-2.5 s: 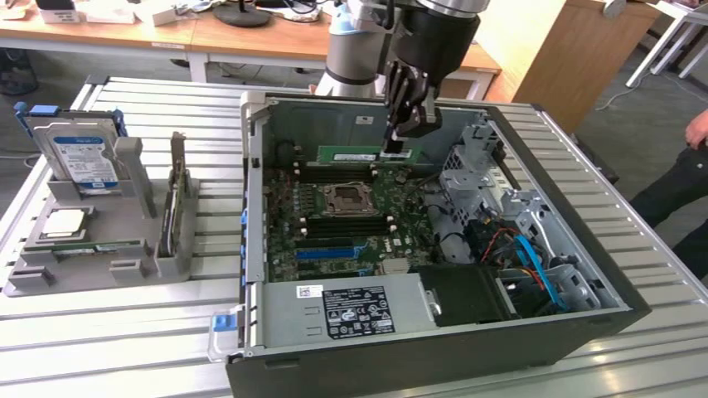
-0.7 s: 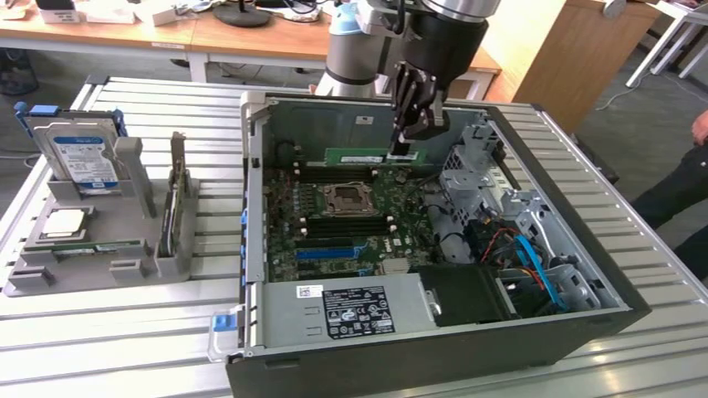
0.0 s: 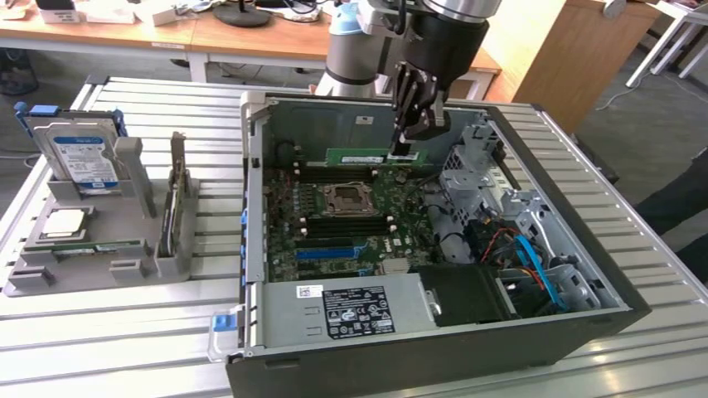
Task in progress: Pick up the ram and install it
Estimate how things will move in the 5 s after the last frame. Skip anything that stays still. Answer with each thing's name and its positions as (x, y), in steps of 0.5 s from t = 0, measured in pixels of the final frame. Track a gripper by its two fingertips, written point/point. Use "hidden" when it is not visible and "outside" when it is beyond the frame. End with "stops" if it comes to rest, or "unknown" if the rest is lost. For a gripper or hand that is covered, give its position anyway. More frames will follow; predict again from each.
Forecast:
green RAM stick: (376, 158) (376, 158) (376, 158) (375, 158) (375, 159) (374, 159) (373, 162) (373, 165) (371, 168) (371, 171) (370, 174)
black robot gripper: (400, 156)/(399, 151) (400, 156)/(399, 151) (400, 156)/(399, 151) (399, 156)/(398, 151) (399, 156)/(398, 152) (398, 157)/(397, 153) (398, 160)/(397, 156) (397, 163)/(396, 159) (396, 166)/(395, 162) (395, 169)/(394, 165) (394, 172)/(392, 167)

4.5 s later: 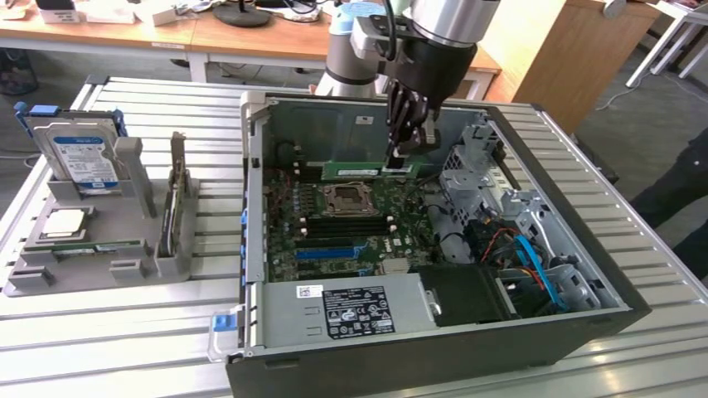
green RAM stick: (371, 171) (370, 174) (369, 177) (368, 180) (368, 183) (367, 186) (366, 189) (365, 192) (364, 195) stops
black robot gripper: (395, 169)/(394, 165) (394, 172)/(392, 167) (392, 175)/(391, 171) (391, 179)/(390, 174) (390, 182)/(389, 178) (389, 185)/(388, 181) (388, 188)/(387, 184) (387, 191)/(386, 186) (386, 194)/(385, 189) stops

